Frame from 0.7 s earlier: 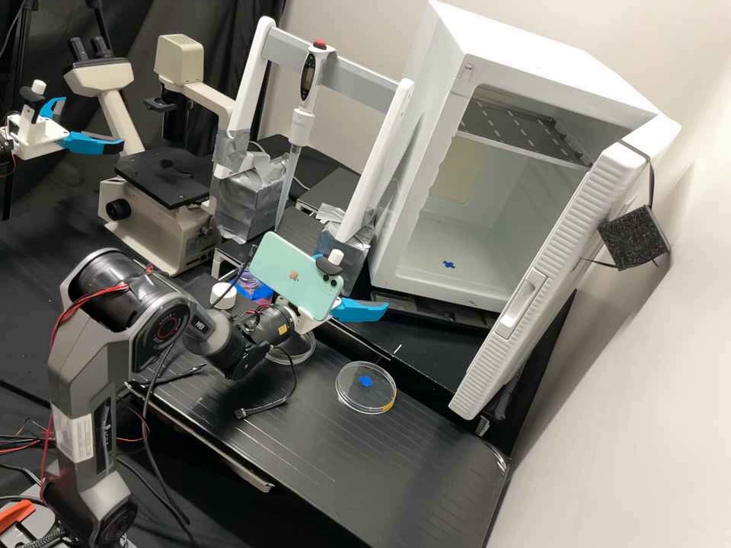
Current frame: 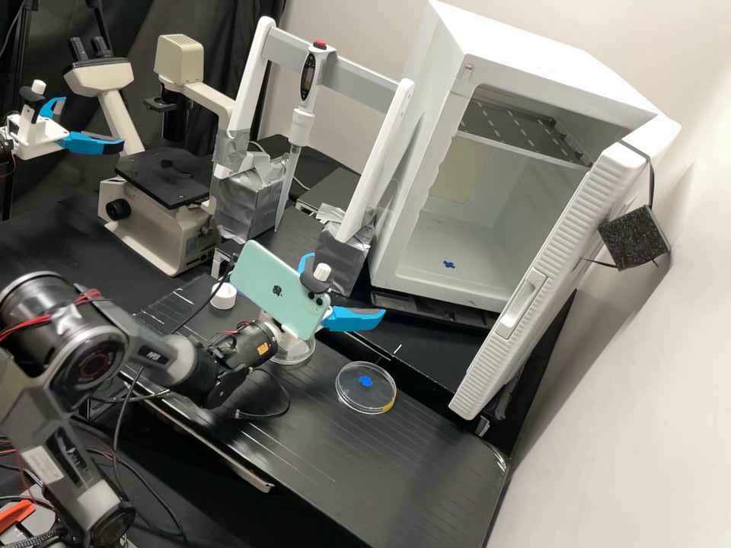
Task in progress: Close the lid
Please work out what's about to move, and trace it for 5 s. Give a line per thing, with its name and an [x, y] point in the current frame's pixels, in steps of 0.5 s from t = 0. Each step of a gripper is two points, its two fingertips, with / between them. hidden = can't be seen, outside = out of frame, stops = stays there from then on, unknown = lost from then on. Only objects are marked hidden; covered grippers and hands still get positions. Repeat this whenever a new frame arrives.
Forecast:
robot's right gripper: [375, 317]/[310, 263] [347, 306]/[274, 252] [341, 318]/[269, 264] [377, 376]/[316, 301] [387, 417]/[333, 340] [388, 428]/[337, 353] [392, 427]/[339, 356] [389, 412]/[354, 365] [390, 413]/[355, 365] [390, 413]/[355, 365] [383, 409]/[347, 361]

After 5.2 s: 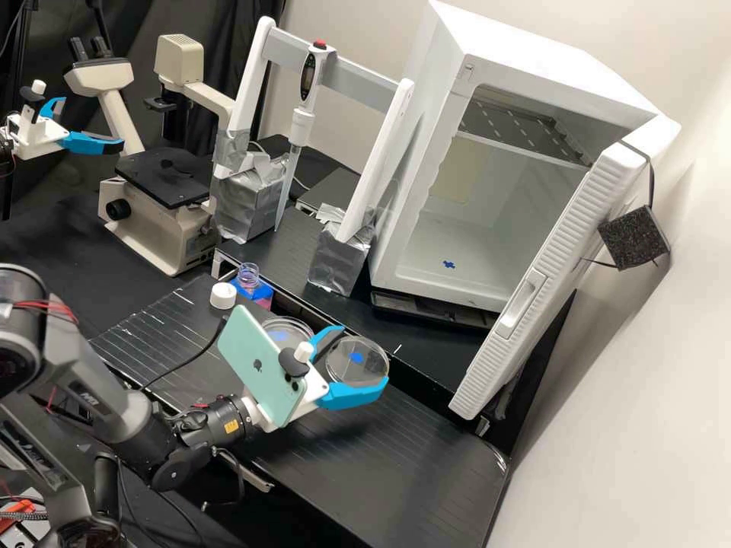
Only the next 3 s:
clear petri dish lid with blue mark: [358, 362] [304, 308] [297, 318] [290, 328] [286, 336] stops
robot's right gripper: [376, 387]/[338, 339] [333, 325]/[282, 292] [308, 328]/[254, 303] [313, 339]/[260, 313] [324, 357]/[244, 319] [322, 360]/[242, 322] [320, 328]/[237, 293]

